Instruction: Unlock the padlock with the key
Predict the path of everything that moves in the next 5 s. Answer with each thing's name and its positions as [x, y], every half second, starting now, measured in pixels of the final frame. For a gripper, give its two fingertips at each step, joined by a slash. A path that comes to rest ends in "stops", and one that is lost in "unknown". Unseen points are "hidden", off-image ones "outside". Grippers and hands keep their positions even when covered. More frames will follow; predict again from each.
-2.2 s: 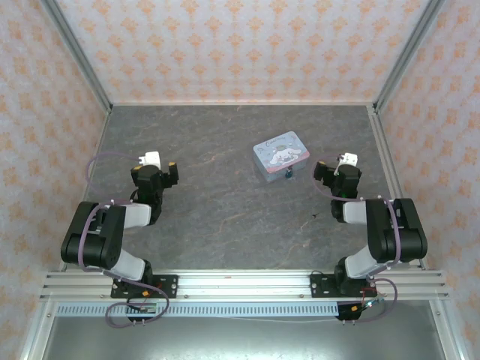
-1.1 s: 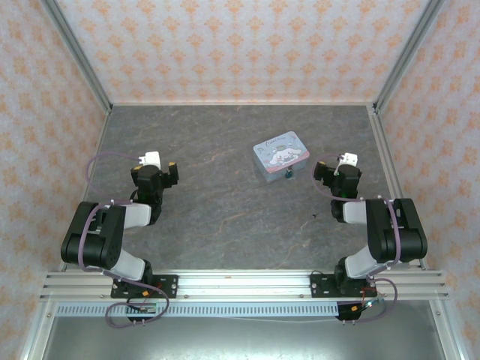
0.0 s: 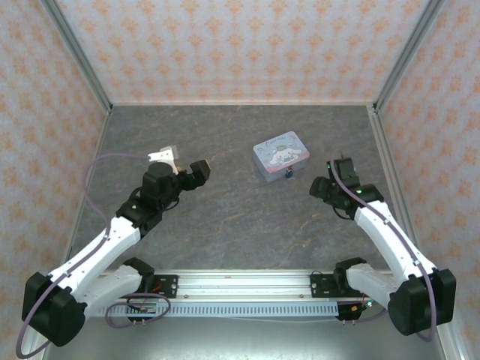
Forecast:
robot's right gripper: [318, 188]/[335, 195] [308, 211]/[321, 214] [308, 211]/[318, 214] [309, 212]/[317, 215] [310, 213]/[315, 215] [308, 213]/[313, 215] [303, 212]/[310, 215] [300, 213]/[306, 215] [298, 212]/[305, 215] [299, 213]/[305, 214] [301, 212]/[301, 212]

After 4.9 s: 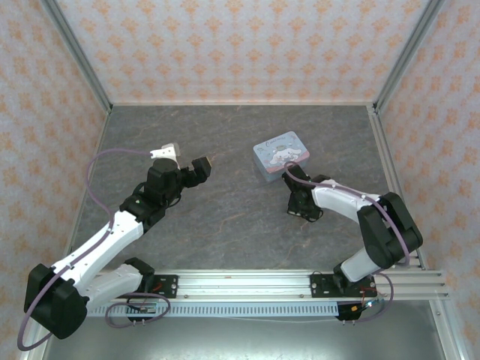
small metal key: hidden hidden hidden [262, 155] [263, 155] [261, 157] [258, 162] [260, 169] stops
robot's left gripper: [180, 167]/[204, 160] [182, 164]/[206, 158] [210, 157]/[230, 163] [241, 159]/[258, 177] [253, 156]/[263, 167] [260, 160]/[260, 160] [252, 160]/[252, 160] [254, 169]/[254, 169] stops
robot's right gripper: [301, 212]/[302, 213] [296, 204]/[296, 204] [277, 165]/[278, 165] [266, 150]/[266, 150] [267, 152]/[267, 152] [266, 155]/[266, 155] [275, 153]/[278, 160] [267, 161]/[270, 168] [264, 165]/[267, 171] [262, 168]/[264, 172] [263, 171]/[263, 171]

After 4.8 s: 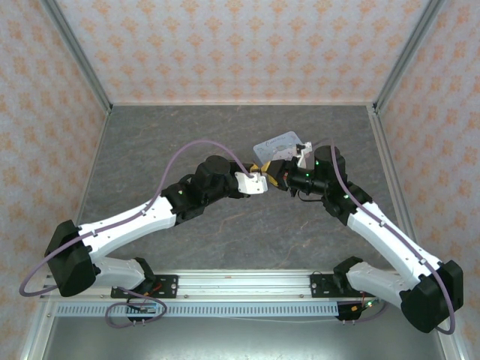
small metal key: [262, 169] [259, 169] [264, 159] [268, 148] [271, 140] [264, 145] [263, 144] [260, 147] [259, 158] [254, 162] [253, 163]
robot's left gripper: [257, 168]/[257, 169] [253, 159]/[257, 175] [215, 139]/[237, 156] [236, 136]/[245, 132] [257, 135]/[261, 130] [263, 134]/[266, 131] [264, 135]/[265, 134] [260, 137]/[260, 137] [259, 146]/[259, 146] stops
robot's right gripper: [262, 169]/[263, 171] [263, 170]/[264, 170] [273, 159]/[273, 159] [278, 145]/[278, 145] [277, 144]/[277, 144] [268, 148]/[268, 148] [267, 147]/[267, 147] [267, 155]/[270, 156] [260, 168]/[265, 165] [258, 160]/[259, 157] [257, 158]/[257, 157]

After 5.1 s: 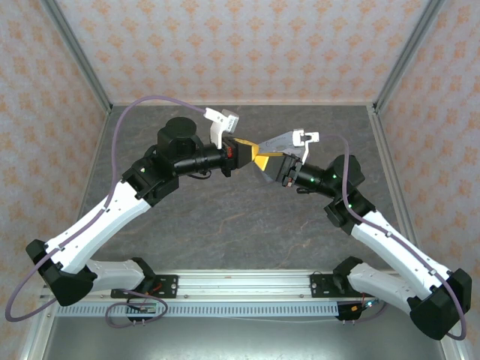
small metal key: [253, 163] [253, 163] [255, 162] [258, 161] [269, 163] [282, 167] [289, 169] [289, 169] [288, 170] [281, 172] [270, 173]
light blue cartoon tin box: [281, 156] [281, 156] [281, 156] [281, 156] [281, 156] [281, 156] [281, 156] [279, 158] [266, 165] [251, 167] [245, 166]
small teal padlock: hidden hidden hidden hidden hidden hidden [289, 173] [286, 175] [269, 184] [249, 186] [242, 185]
robot's left gripper: [258, 148]/[258, 148] [258, 148]/[258, 148] [259, 148]/[259, 148] [253, 143]/[260, 147] [233, 143]/[252, 140] [252, 173]/[269, 166] [254, 170]/[271, 164] [249, 173]/[267, 167] [229, 179]/[247, 173] [209, 177]/[227, 170] [201, 169]/[219, 163]
robot's right gripper: [257, 158]/[257, 157] [256, 161]/[257, 160] [255, 160]/[256, 160] [259, 163]/[259, 163] [285, 170]/[286, 170] [292, 174]/[292, 174] [293, 174]/[293, 174] [293, 174]/[293, 174] [291, 174]/[291, 174] [285, 176]/[285, 176] [274, 179]/[274, 179]

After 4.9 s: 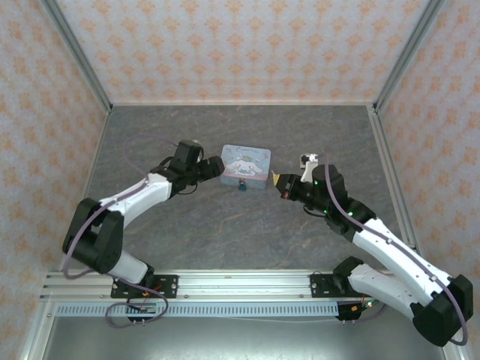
small metal key: [273, 173] [259, 171] [252, 161] [250, 162] [250, 164] [251, 164] [252, 164] [254, 164] [260, 165] [262, 185] [261, 194]
robot's left gripper: [201, 172]/[220, 165] [209, 186]/[226, 182] [227, 194]/[242, 192] [232, 191]/[247, 188] [235, 186]/[250, 184] [242, 185]/[253, 183] [246, 186]/[253, 184] [246, 185]/[251, 184] [246, 186]/[250, 184] [249, 185]/[253, 182] [250, 186]/[253, 184]
robot's right gripper: [277, 178]/[277, 178] [259, 178]/[259, 178] [255, 164]/[255, 164] [253, 166]/[253, 166] [254, 168]/[254, 168] [255, 167]/[255, 168] [255, 168]/[255, 168] [256, 169]/[256, 169] [267, 168]/[267, 169] [271, 197]/[271, 197] [265, 199]/[265, 199]

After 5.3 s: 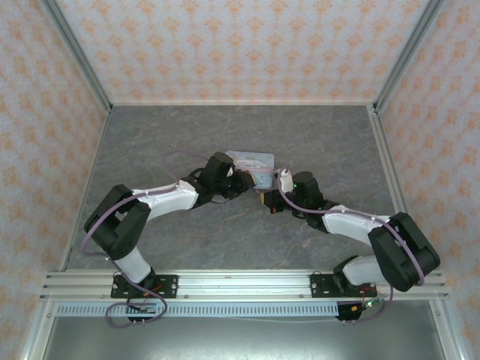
small metal key: [259, 192] [257, 191] [257, 190] [257, 190] [258, 192] [257, 191] [257, 190] [255, 188] [254, 186] [253, 184] [253, 182]
robot's right gripper: [262, 195]/[262, 195] [261, 193]/[261, 193] [260, 192]/[260, 192] [260, 192]/[260, 192] [262, 195]/[262, 194] [261, 194]/[261, 194] [260, 192]/[260, 192] [259, 190]/[259, 190] [257, 185]/[258, 185] stops

